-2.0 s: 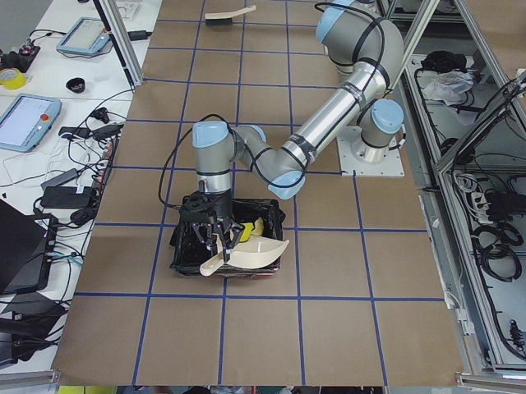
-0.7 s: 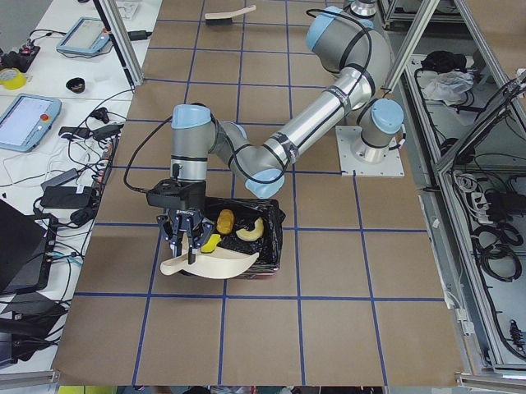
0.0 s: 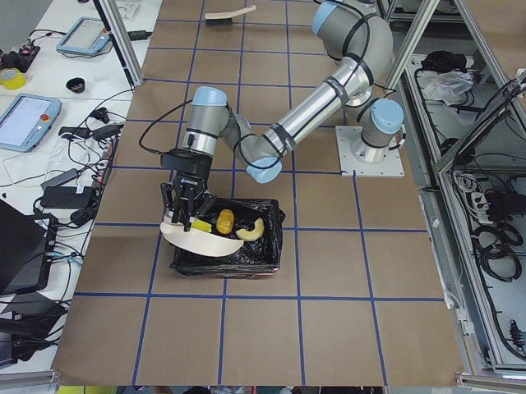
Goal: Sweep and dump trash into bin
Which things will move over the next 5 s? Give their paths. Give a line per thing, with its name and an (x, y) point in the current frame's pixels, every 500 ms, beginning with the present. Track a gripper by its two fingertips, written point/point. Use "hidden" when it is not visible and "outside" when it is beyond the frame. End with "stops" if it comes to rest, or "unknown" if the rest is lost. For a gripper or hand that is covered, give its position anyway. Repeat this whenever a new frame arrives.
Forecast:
beige dustpan: (200, 240) (200, 231) (211, 212) (221, 192) (230, 173) (222, 158) (215, 142) (209, 136) (205, 138) (207, 136) (209, 133)
yellow sponge piece: (201, 227) (211, 254) stops
robot's left gripper: (186, 233)/(174, 229) (190, 224)/(178, 221) (189, 220)/(177, 217) (198, 206)/(188, 203) (204, 185)/(196, 182) (200, 163)/(192, 160) (199, 155)/(190, 154) (198, 153)/(190, 153) (194, 154)/(186, 154) (189, 148)/(181, 149) (202, 141)/(195, 142)

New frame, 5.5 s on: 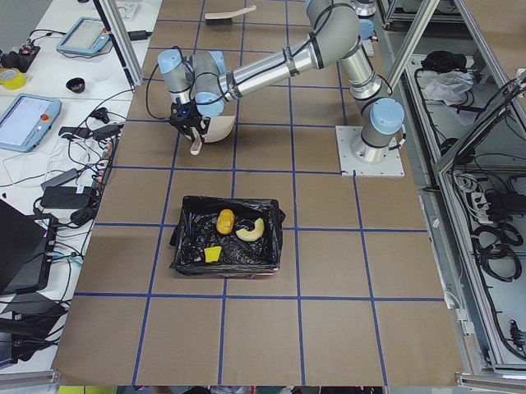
robot's left gripper: (203, 143)/(195, 143) (202, 144)/(194, 144) (205, 144)/(198, 144) (209, 140)/(188, 141) (203, 139)/(179, 139) (195, 143)/(168, 144) (194, 140)/(167, 135) (209, 120)/(187, 109) (228, 91)/(212, 76) (230, 75)/(225, 57) (240, 66)/(241, 50)

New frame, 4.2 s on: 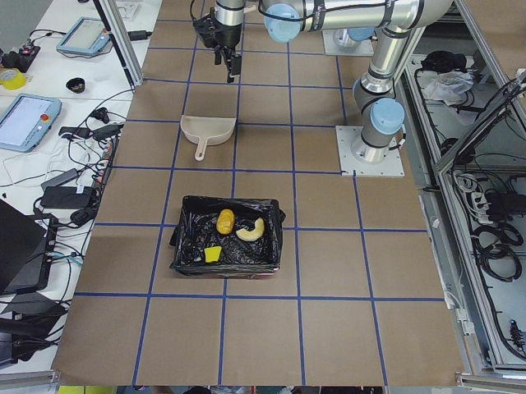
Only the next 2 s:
robot's left gripper: (229, 82)/(218, 66) (233, 71)/(231, 54) (243, 64)/(247, 49) (256, 66)/(262, 52) (256, 67)/(261, 52)

